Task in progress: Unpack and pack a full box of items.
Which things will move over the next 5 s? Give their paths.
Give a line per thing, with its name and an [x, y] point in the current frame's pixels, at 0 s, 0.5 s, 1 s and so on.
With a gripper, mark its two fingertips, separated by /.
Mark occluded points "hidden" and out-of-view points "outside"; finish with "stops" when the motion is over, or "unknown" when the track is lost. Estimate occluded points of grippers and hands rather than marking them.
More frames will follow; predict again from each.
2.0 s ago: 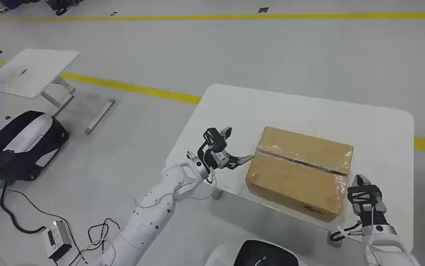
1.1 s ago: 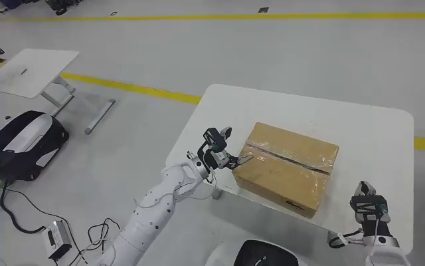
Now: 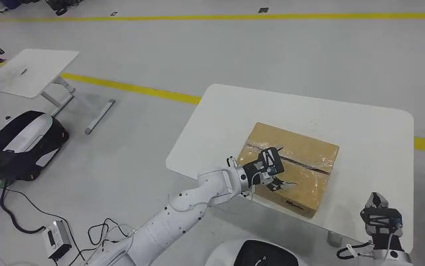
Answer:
brown cardboard box: [286, 169] [284, 168] [282, 168] [279, 167] stops
clear packing tape strip: [288, 159] [286, 158] [283, 157] [281, 156] [281, 155] [280, 154] [280, 153] [280, 153] [269, 146] [249, 134] [230, 122]
robot's left gripper: [280, 145]/[297, 188] [280, 145]/[297, 188] [290, 145]/[305, 191] [294, 141]/[308, 182] [293, 141]/[303, 171] [297, 152]/[298, 155] [294, 146]/[300, 163] [296, 150]/[298, 157] [299, 149]/[299, 149] [269, 119]/[269, 119] [221, 100]/[221, 100]
robot's right gripper: [370, 192]/[370, 192] [326, 173]/[326, 173] [342, 177]/[343, 177] [370, 189]/[371, 189] [370, 188]/[370, 188] [368, 187]/[368, 187] [364, 186]/[364, 186] [364, 186]/[364, 186] [362, 184]/[363, 184] [358, 176]/[358, 176] [352, 175]/[352, 175]

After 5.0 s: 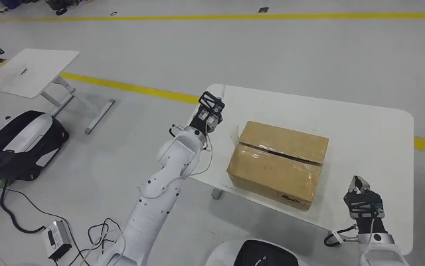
clear packing tape strip: [230, 122] [224, 125] [217, 128] [212, 130] [211, 129] [211, 132] [212, 138] [213, 144] stops
robot's left gripper: [221, 100]/[221, 100] [197, 105]/[197, 105] [181, 107]/[192, 113] [164, 104]/[197, 117] [159, 107]/[191, 113] [156, 109]/[185, 116] [173, 108]/[202, 123] [255, 137]/[276, 175] [274, 129]/[287, 167] [274, 121]/[280, 156] [278, 121]/[281, 155]
robot's right gripper: [352, 175]/[352, 175] [353, 176]/[353, 176] [351, 176]/[352, 176] [353, 176]/[354, 176] [348, 174]/[349, 174] [345, 173]/[345, 173] [351, 174]/[351, 174] [370, 181]/[371, 181] [382, 191]/[383, 191] stops

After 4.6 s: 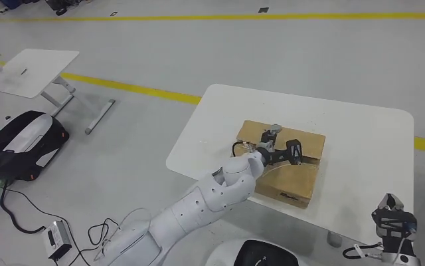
brown cardboard box: [275, 163] [276, 165] [277, 167] [278, 167] [281, 166] [284, 164] stops
robot's left gripper: [276, 123]/[281, 158] [279, 120]/[281, 152] [288, 139]/[288, 139] [294, 147]/[294, 148] [303, 102]/[309, 139] [305, 97]/[308, 133] [307, 98]/[314, 134] [290, 106]/[300, 146] [280, 131]/[286, 175] [280, 138]/[287, 181] [283, 139]/[292, 179]
robot's right gripper: [385, 193]/[385, 193] [384, 191]/[385, 191] [384, 190]/[385, 190] [385, 191]/[385, 191] [389, 193]/[389, 193] [391, 195]/[391, 195] [391, 194]/[391, 194] [383, 187]/[383, 187] [375, 187]/[375, 187] [362, 188]/[362, 188] [362, 188]/[363, 188]

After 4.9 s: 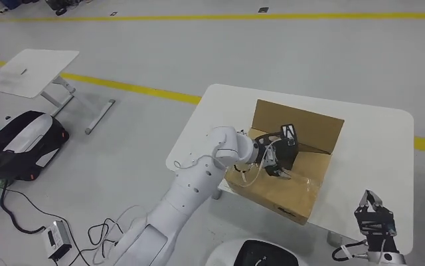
robot's left gripper: [281, 141]/[290, 181] [259, 122]/[273, 160] [249, 123]/[263, 161] [250, 120]/[263, 159] [250, 120]/[263, 159] [250, 120]/[263, 159] [250, 120]/[263, 159] [249, 125]/[266, 159] [242, 130]/[262, 154] [247, 135]/[265, 160] [233, 143]/[252, 156]
robot's right gripper: [364, 189]/[365, 189] [332, 196]/[362, 184] [328, 199]/[378, 184] [332, 188]/[356, 183] [326, 213]/[326, 213] [303, 227]/[303, 227] [303, 209]/[304, 208] [325, 200]/[325, 199] [373, 193]/[374, 193] [390, 191]/[390, 191] [385, 194]/[385, 194]

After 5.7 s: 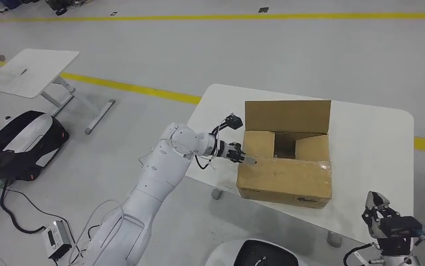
brown cardboard box: [286, 154] [288, 154] [290, 155] [291, 157] [292, 162] [291, 163] [291, 165] [291, 166] [285, 166] [278, 166] [278, 166]
white spray bottle: [278, 170] [280, 171] [284, 171] [287, 171] [287, 171] [287, 171] [287, 170] [287, 170] [283, 170] [277, 169] [275, 170]
robot's left gripper: [238, 150]/[256, 163] [245, 155]/[259, 171] [254, 157]/[265, 175] [259, 175]/[265, 206] [257, 196]/[252, 232] [243, 186]/[238, 218] [242, 166]/[240, 194] [242, 167]/[240, 195] [242, 167]/[240, 195] [248, 159]/[247, 186] [262, 153]/[279, 180]
robot's right gripper: [368, 191]/[368, 191] [354, 189]/[354, 188] [340, 184]/[340, 184] [360, 181]/[360, 181] [371, 179]/[372, 178] [323, 191]/[323, 191] [312, 198]/[313, 197] [371, 188]/[371, 188] [337, 185]/[338, 185] [324, 185]/[324, 185] [363, 184]/[363, 184]

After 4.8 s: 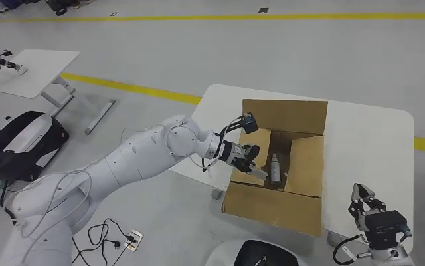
brown cardboard box: [278, 166] [278, 166] [272, 164] [266, 164] [266, 164] [266, 164] [266, 164] [269, 163] [281, 166] [297, 172] [296, 172]
white spray bottle: [275, 170] [275, 170] [273, 168] [266, 168] [264, 168] [264, 168] [264, 168] [266, 167] [277, 169] [295, 175] [292, 175]
clear bottle with blue and white label: hidden hidden hidden [253, 170] [254, 170] [254, 170] [254, 170] [255, 167] [264, 168] [277, 172] [276, 172]
robot's left gripper: [257, 152]/[266, 179] [261, 145]/[282, 175] [261, 145]/[282, 175] [246, 137]/[272, 164] [239, 144]/[262, 175] [235, 145]/[256, 175] [238, 142]/[256, 168] [244, 145]/[249, 152] [261, 145]/[264, 148] [252, 139]/[268, 152] [226, 121]/[255, 143]
robot's right gripper: [353, 182]/[353, 182] [354, 187]/[355, 187] [314, 178]/[315, 177] [308, 179]/[308, 179] [328, 179]/[328, 179] [329, 180]/[330, 180] [331, 179]/[331, 179] [331, 180]/[331, 180] [345, 178]/[346, 178] [361, 176]/[361, 176] [342, 175]/[342, 175]

